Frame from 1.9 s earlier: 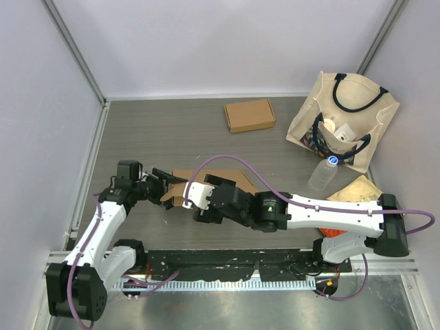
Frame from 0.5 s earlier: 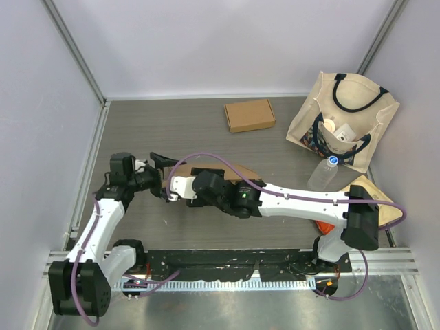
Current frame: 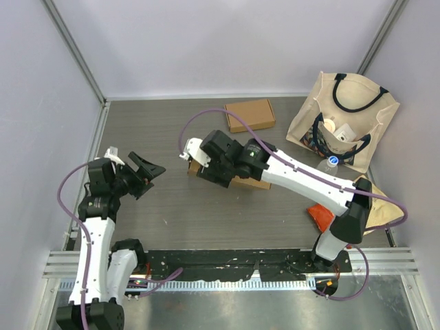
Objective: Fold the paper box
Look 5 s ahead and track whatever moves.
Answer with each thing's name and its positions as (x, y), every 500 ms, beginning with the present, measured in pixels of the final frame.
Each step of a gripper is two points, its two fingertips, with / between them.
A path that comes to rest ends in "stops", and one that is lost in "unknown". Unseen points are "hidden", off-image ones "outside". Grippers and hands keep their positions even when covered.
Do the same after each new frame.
large brown cardboard box: (230, 172) (236, 175) (236, 175) (236, 175) (236, 175) (236, 176) (235, 182) (235, 188) (232, 190) (229, 191) (229, 188)
robot's left gripper: (153, 183)/(164, 168) (166, 157)/(176, 154) (188, 141)/(195, 145) (193, 149)/(197, 150) (199, 149)/(199, 149) (197, 152)/(197, 152) (196, 154)/(196, 154) (194, 156)/(194, 156) (194, 165)/(194, 165) (192, 165)/(192, 165) (188, 165)/(189, 165)
robot's right gripper: (220, 177)/(226, 159) (223, 178)/(230, 162) (224, 176)/(230, 161) (224, 175)/(230, 160) (223, 175)/(230, 160) (222, 175)/(229, 160) (222, 175)/(229, 160) (215, 169)/(232, 155) (262, 167)/(284, 162) (272, 182)/(281, 181) (272, 180)/(272, 180)

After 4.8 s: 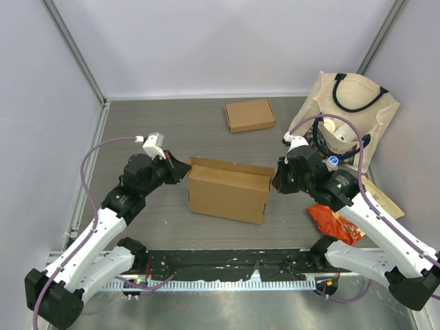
large brown cardboard box: (230, 190) (226, 183) (226, 183) (226, 183) (226, 183) (226, 186) (226, 187) (226, 188) (223, 189) stops
robot's left gripper: (190, 166)/(190, 166) (186, 167)/(186, 167) (186, 167)/(186, 167) (186, 167)/(186, 167) (186, 168)/(186, 168) (186, 173)/(186, 173) (186, 173)/(186, 173) (186, 173)/(186, 173) (176, 178)/(191, 175) (176, 169)/(188, 165) (181, 172)/(186, 170)
robot's right gripper: (274, 182)/(274, 182) (267, 178)/(267, 178) (268, 176)/(268, 176) (267, 177)/(268, 177) (267, 177)/(267, 177) (267, 180)/(270, 181) (260, 150)/(277, 160) (261, 169)/(270, 176) (261, 171)/(266, 176) stops

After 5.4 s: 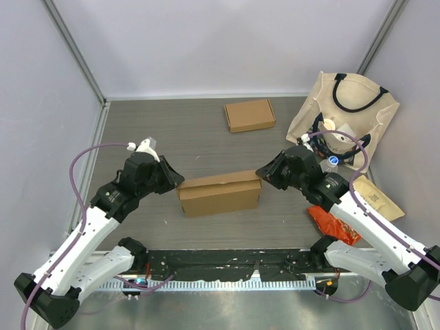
large brown cardboard box: (219, 193) (220, 197) (220, 197) (221, 197) (221, 197) (222, 195) (224, 196) (226, 196) (223, 182) (218, 164) (215, 154)
robot's left gripper: (181, 179)/(184, 178) (181, 184)/(189, 183) (172, 183)/(182, 179) (172, 195)/(180, 190) (181, 197)/(182, 196) (183, 195)/(184, 194) (180, 202)/(192, 196) (188, 200)/(191, 197) (188, 200)/(190, 198) (188, 167)/(192, 163) (179, 123)/(184, 119)
robot's right gripper: (258, 173)/(261, 175) (257, 176)/(262, 177) (254, 170)/(263, 171) (254, 172)/(263, 173) (254, 173)/(263, 174) (255, 171)/(268, 172) (255, 174)/(268, 173) (260, 179)/(265, 178) (260, 184)/(265, 183) (253, 160)/(260, 161) (238, 116)/(246, 116)

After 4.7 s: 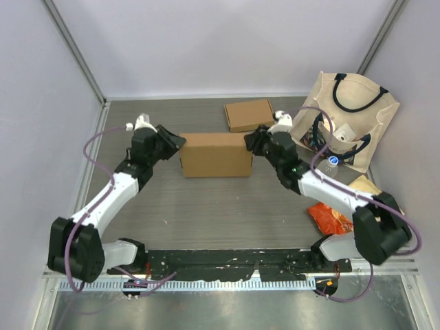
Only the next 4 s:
large brown cardboard box: (216, 155) (214, 153) (210, 160) (205, 170) (205, 172) (195, 150) (188, 129) (186, 119) (186, 119)
robot's left gripper: (182, 144)/(187, 140) (181, 138)/(186, 135) (181, 188)/(194, 184) (172, 183)/(187, 170) (160, 182)/(175, 170) (168, 167)/(175, 158) (157, 127)/(163, 118) (140, 118)/(155, 104) (162, 116)/(185, 109)
robot's right gripper: (243, 138)/(250, 139) (239, 126)/(246, 125) (235, 181)/(249, 176) (229, 174)/(244, 173) (236, 170)/(252, 171) (224, 149)/(230, 151) (208, 120)/(216, 122) (207, 117)/(224, 118) (251, 129)/(275, 127)

